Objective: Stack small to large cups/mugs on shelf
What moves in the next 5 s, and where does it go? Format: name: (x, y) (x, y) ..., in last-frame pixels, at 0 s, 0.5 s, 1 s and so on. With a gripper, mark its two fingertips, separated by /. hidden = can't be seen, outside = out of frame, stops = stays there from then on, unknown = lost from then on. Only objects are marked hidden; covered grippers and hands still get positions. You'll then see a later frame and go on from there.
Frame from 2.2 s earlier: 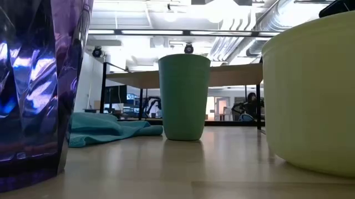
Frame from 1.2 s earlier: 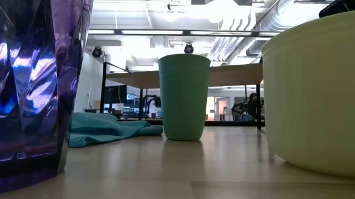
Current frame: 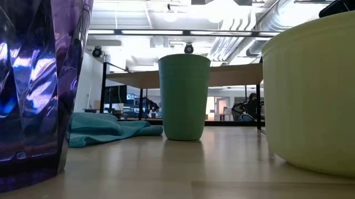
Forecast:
robot's left gripper: (82, 34)/(73, 30) (82, 34)/(73, 30) (82, 29)/(73, 24) (81, 8)/outside (76, 3)/outside (66, 4)/outside (55, 8)/outside (60, 9)/outside outside (61, 7)/outside (63, 9)/outside
robot's right gripper: (308, 36)/(297, 43) (308, 27)/(296, 34) (303, 19)/(293, 28) outside outside outside outside outside outside outside outside

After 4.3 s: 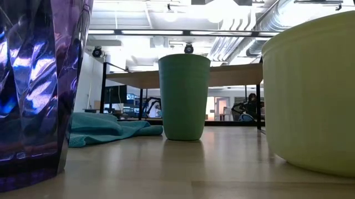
purple faceted translucent cup: (38, 83) (38, 83) (38, 83) (38, 83) (38, 83) (37, 81) (43, 66) (60, 35) (78, 4) hidden hidden
robot's left gripper: outside (63, 9)/outside (63, 10)/outside (63, 11)/(46, 1) (62, 12)/(46, 2) (62, 12)/(46, 2) (62, 12)/(46, 2) (62, 13)/(46, 2) (62, 14)/(46, 4) (62, 16)/(45, 6) (62, 17)/(45, 7)

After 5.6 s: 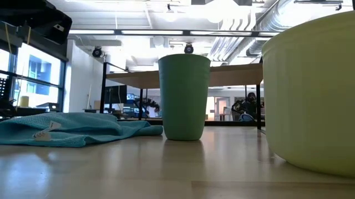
purple faceted translucent cup: hidden hidden hidden hidden hidden hidden hidden hidden (225, 6) (233, 16) (235, 22)
robot's left gripper: (61, 17)/(45, 8) (62, 17)/(45, 7) (61, 18)/(45, 8) (64, 19)/(49, 10) (66, 21)/(52, 12) (68, 21)/(54, 12) (68, 21)/(54, 12) (68, 22)/(54, 13) (68, 22)/(54, 13) (68, 22)/(54, 13) (67, 24)/(54, 15)
robot's right gripper: outside outside outside outside outside outside outside outside outside outside (240, 6)/(240, 6)

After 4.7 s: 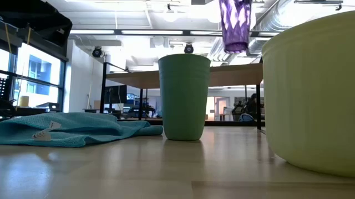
purple faceted translucent cup: (236, 19) (235, 23) (233, 29) (236, 35) (232, 38) stops
robot's right gripper: (242, 5)/(242, 5) (240, 9)/(240, 9) (238, 16)/(238, 16) (240, 24)/(240, 24) (237, 29)/(237, 29) (238, 28)/(238, 28) (239, 27)/(239, 27) (237, 29)/(237, 29) (236, 28)/(238, 30) (234, 27)/(237, 29) (233, 27)/(235, 29)

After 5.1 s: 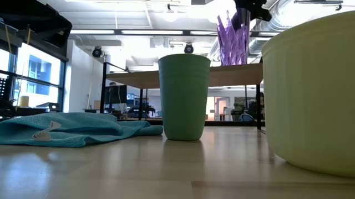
robot's left gripper: (69, 25)/(56, 16) (69, 25)/(55, 16) (69, 23)/(56, 14) (88, 6)/(74, 0) (142, 9)/(135, 7) (171, 28)/(167, 23) (173, 38)/(171, 32) (177, 32)/(174, 24) (181, 24)/(179, 16) (184, 18)/(182, 8) (178, 57)/(178, 52)
robot's right gripper: (232, 26)/(235, 28) (230, 18)/(232, 21) outside outside outside outside outside outside outside outside outside

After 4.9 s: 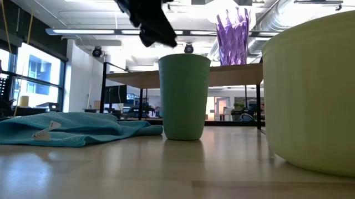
green plastic cup: (184, 96) (184, 96) (184, 96) (184, 96) (181, 96) (174, 90) (167, 68) (166, 49) (164, 29) (165, 24) (172, 15)
robot's left gripper: (178, 47)/(177, 41) (182, 74)/(181, 70) (182, 73)/(181, 70) (183, 78)/(182, 75) (184, 77)/(184, 77) (177, 77)/(177, 77) (175, 52)/(175, 52) (171, 36)/(171, 36) (173, 16)/(173, 16) (173, 16)/(173, 16) (175, 11)/(175, 11)

